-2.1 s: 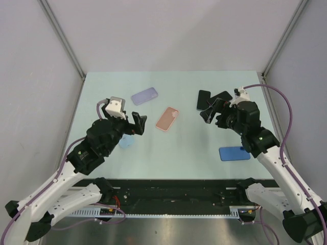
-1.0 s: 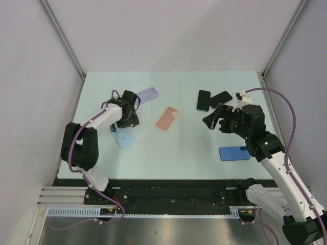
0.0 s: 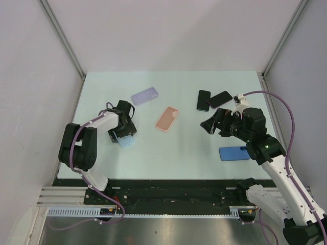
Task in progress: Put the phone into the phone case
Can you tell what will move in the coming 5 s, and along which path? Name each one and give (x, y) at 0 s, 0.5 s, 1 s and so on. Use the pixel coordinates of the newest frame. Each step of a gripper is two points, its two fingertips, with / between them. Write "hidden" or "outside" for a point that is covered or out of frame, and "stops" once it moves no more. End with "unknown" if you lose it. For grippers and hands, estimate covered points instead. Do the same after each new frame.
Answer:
light blue phone case: (122, 135) (134, 142) (161, 147) (167, 149) (187, 151) (188, 150) (182, 149) stops
robot's left gripper: (118, 141)/(131, 135) (131, 145)/(142, 139) (157, 152)/(166, 152) (160, 154)/(168, 154) (152, 137)/(165, 139) (127, 131)/(145, 133) (124, 130)/(142, 132) stops
robot's right gripper: (202, 124)/(216, 125) (196, 130)/(207, 132) (173, 135)/(180, 137) (168, 142)/(168, 142) (191, 144)/(191, 144) (183, 145)/(188, 147) (191, 125)/(205, 129) (204, 99)/(218, 105) (214, 90)/(225, 99) (216, 96)/(226, 105) (216, 97)/(225, 105)

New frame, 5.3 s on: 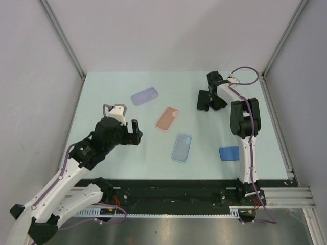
black phone with purple edge: (221, 101) (217, 114) (207, 127) (193, 135) (184, 142) (181, 147) stops
robot's left gripper: (123, 130)/(141, 132) (122, 130)/(140, 132) (120, 130)/(139, 131) (120, 129)/(138, 131) (120, 129)/(138, 131) (120, 129)/(138, 131) (120, 130)/(139, 131) (125, 132)/(143, 133) (151, 139)/(162, 139) (167, 144)/(172, 144) (173, 147)/(176, 147)
robot's right gripper: (217, 99)/(226, 106) (217, 113)/(227, 118) (200, 130)/(212, 132) (185, 134)/(198, 136) (176, 144)/(189, 146) (175, 146)/(188, 149) (175, 146)/(190, 150) (180, 141)/(194, 143) (190, 145)/(199, 147) (187, 146)/(193, 147) (186, 146)/(190, 147)

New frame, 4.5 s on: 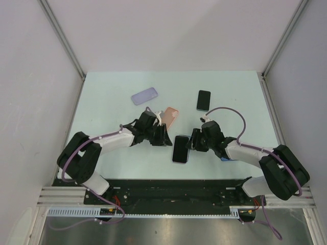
robot's left gripper: (167, 145)/(172, 144) (174, 147)/(176, 147) (176, 147)/(176, 147) (175, 146)/(180, 146) (175, 142)/(182, 143) (171, 149)/(176, 149) (173, 152)/(173, 152) (172, 152)/(175, 152) (168, 144)/(175, 144) (172, 146)/(175, 146) (173, 147)/(175, 146)
robot's right gripper: (186, 146)/(192, 147) (186, 146)/(190, 147) (186, 146)/(190, 147) (185, 146)/(189, 146) (185, 148)/(190, 149) (183, 152)/(188, 153) (182, 152)/(186, 153) (182, 152)/(187, 153) (184, 150)/(186, 150) (181, 148)/(188, 150) (179, 145)/(188, 148)

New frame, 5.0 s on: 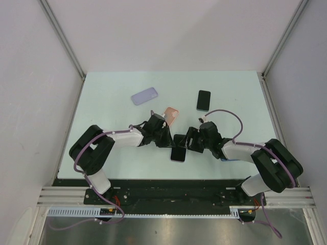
light blue phone case: (179, 149) (179, 148) (180, 151) (180, 152) (177, 150) (172, 150) (169, 154) (168, 156) (168, 148) (168, 144) (167, 146)
black phone with purple edge: (179, 148) (179, 148) (180, 151) (180, 152) (177, 150) (172, 150) (169, 154) (168, 156) (168, 148) (168, 143) (167, 145)
robot's left gripper: (173, 147)/(175, 146) (173, 148)/(175, 147) (174, 151)/(176, 150) (174, 152)/(176, 151) (163, 145)/(170, 143) (156, 141)/(161, 141) (160, 143)/(162, 143) (161, 143)/(161, 143) (157, 152)/(161, 150) (158, 154)/(160, 152) (160, 154)/(160, 154)
robot's right gripper: (179, 145)/(188, 148) (179, 143)/(186, 146) (180, 146)/(185, 149) (183, 150)/(184, 150) (181, 146)/(181, 146) (176, 147)/(176, 147) (172, 151)/(172, 151) (171, 152)/(171, 153) (173, 142)/(173, 142) stops

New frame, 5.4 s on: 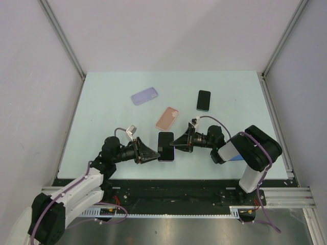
light blue phone case: (166, 147) (166, 146) (165, 146) (165, 147) (164, 149) (164, 150) (164, 151) (161, 148) (158, 145) stops
black phone with purple edge: (166, 146) (166, 145) (165, 145) (165, 147) (164, 149) (164, 150) (164, 151) (161, 148) (158, 145) stops
robot's left gripper: (158, 156)/(160, 154) (159, 156)/(160, 154) (160, 155)/(160, 155) (158, 157)/(159, 156) (159, 155)/(159, 155) (159, 156)/(160, 155) (161, 154)/(161, 154) (158, 149)/(158, 149) (155, 147)/(155, 147) stops
robot's right gripper: (170, 144)/(170, 144) (170, 142)/(170, 143) (169, 143)/(169, 145) (168, 146)/(168, 146) (167, 146)/(167, 148) (167, 148)/(167, 148) (167, 150)/(167, 150) (163, 155)/(164, 160) (163, 159)/(163, 159) stops

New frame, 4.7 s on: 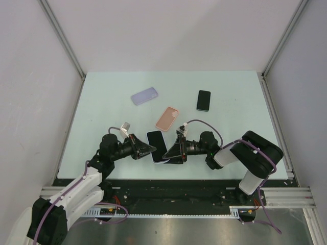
light blue phone case: (158, 147) (159, 143) (160, 143) (161, 144) (162, 146) (164, 145) (168, 142) (171, 142) (178, 150) stops
black phone with purple edge: (158, 146) (159, 143) (160, 143) (161, 144) (162, 146) (164, 145) (168, 142) (171, 142) (178, 150) stops
robot's left gripper: (155, 149)/(155, 148) (155, 152)/(157, 150) (156, 154)/(156, 154) (155, 156)/(157, 155) (157, 154)/(157, 154) (158, 157)/(158, 157) (158, 155)/(159, 155) (140, 137)/(153, 137) (129, 132)/(144, 133) (130, 114)/(143, 112) (128, 99)/(139, 94)
robot's right gripper: (163, 156)/(163, 160) (164, 156)/(164, 156) (164, 156)/(164, 156) (163, 157)/(163, 157) (163, 161)/(164, 162) (168, 149)/(169, 153) (170, 148)/(170, 148) (177, 143)/(177, 143) (184, 151)/(184, 151) (185, 150)/(187, 150) (189, 138)/(199, 139)

